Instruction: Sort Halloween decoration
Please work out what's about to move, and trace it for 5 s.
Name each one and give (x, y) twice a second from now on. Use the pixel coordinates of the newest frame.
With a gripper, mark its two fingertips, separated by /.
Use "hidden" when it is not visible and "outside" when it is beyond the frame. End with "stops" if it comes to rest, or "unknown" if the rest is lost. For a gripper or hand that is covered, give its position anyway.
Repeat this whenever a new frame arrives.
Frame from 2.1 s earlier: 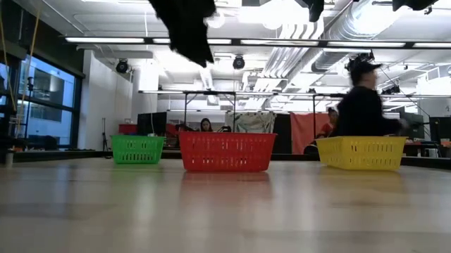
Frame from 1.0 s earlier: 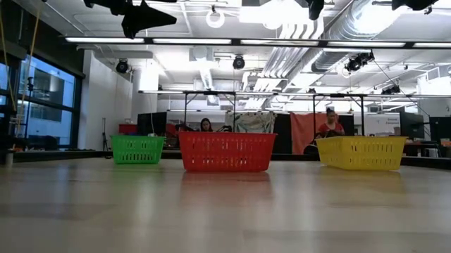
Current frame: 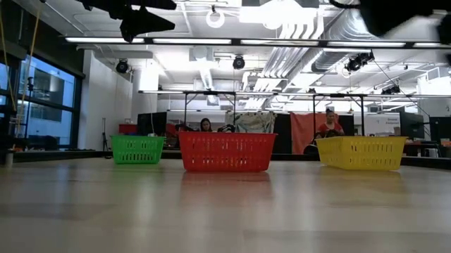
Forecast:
robot's left gripper: (175, 26)/(176, 9) (172, 35)/(173, 19) (171, 37)/(172, 21) (169, 41)/(170, 26) (168, 44)/(169, 30) (168, 44)/(169, 30) (168, 44)/(169, 30) (168, 44)/(169, 30) (167, 44)/(169, 31) (167, 46)/(168, 33) (170, 44)/(173, 30)
robot's right gripper: outside outside outside outside outside outside outside outside outside outside (449, 85)/(449, 85)

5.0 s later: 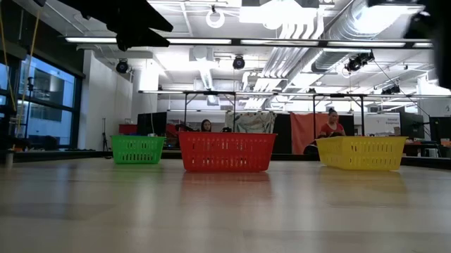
robot's left gripper: (170, 44)/(173, 30) (177, 23)/(180, 4) (179, 13)/outside (179, 13)/outside (178, 19)/outside (178, 20)/(181, 1) (178, 21)/(181, 1) (178, 21)/(181, 1) (178, 21)/(181, 1) (182, 5)/outside (183, 4)/outside
robot's right gripper: (449, 85)/(449, 85) (318, 49)/(318, 49) (284, 2)/(284, 2) (283, 2)/(283, 2) (279, 30)/(279, 30) (338, 125)/(338, 125) (343, 149)/(343, 149) (337, 150)/(349, 152) (301, 47)/(308, 58) outside/(290, 5) outside/(283, 10)

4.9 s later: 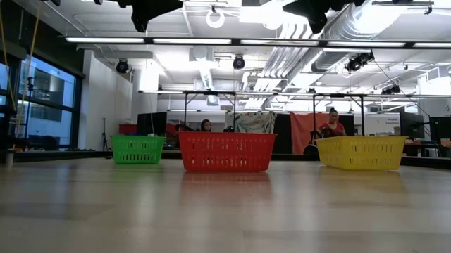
robot's left gripper: (183, 4)/outside (182, 22)/(185, 2) (145, 83)/(158, 82) (119, 132)/(131, 136) (110, 144)/(122, 150) (107, 151)/(120, 156) (107, 152)/(114, 155) (107, 157)/(113, 162) (108, 159)/(108, 159) (118, 138)/(118, 138) (100, 151)/(102, 152)
robot's right gripper: outside/(283, 10) outside/(283, 11) (279, 18)/(282, 31) (280, 67)/(287, 77) (276, 95)/(284, 102) (272, 96)/(280, 103) stops

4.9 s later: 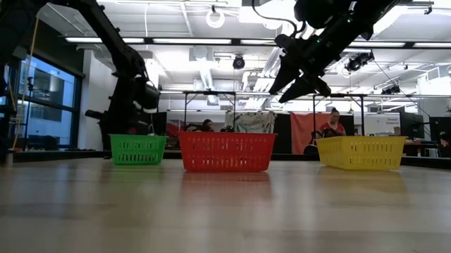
robot's left gripper: (106, 148)/(107, 149) (106, 152)/(114, 155) (108, 153)/(115, 155) (105, 152)/(111, 154) (108, 151)/(115, 154) (107, 156)/(114, 158) (116, 159)/(125, 160) (126, 155)/(133, 155) (128, 148)/(135, 149) (128, 152)/(136, 152) (127, 159)/(135, 159)

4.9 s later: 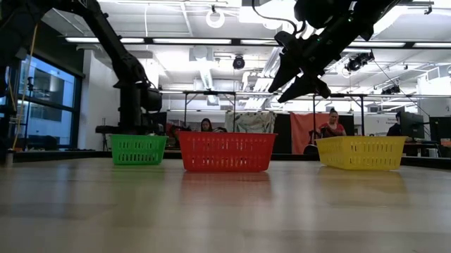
robot's left gripper: (127, 159)/(135, 158) (131, 159)/(132, 159) (136, 149)/(136, 149) (124, 155)/(130, 155) (123, 158)/(132, 157) (123, 160)/(132, 160) (119, 158)/(124, 158) (118, 158)/(121, 158) (120, 158)/(120, 158) (126, 147)/(126, 147) (117, 144)/(117, 144)

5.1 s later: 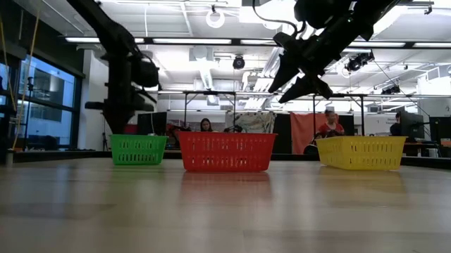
robot's left gripper: (119, 138)/(119, 138) (109, 142)/(109, 142) (128, 136)/(128, 136) (112, 141)/(119, 141) (120, 149)/(127, 149) (115, 158)/(119, 159) (115, 159)/(119, 160) (116, 160)/(119, 160) (117, 158)/(119, 159) (126, 138)/(129, 139) (176, 99)/(180, 95)

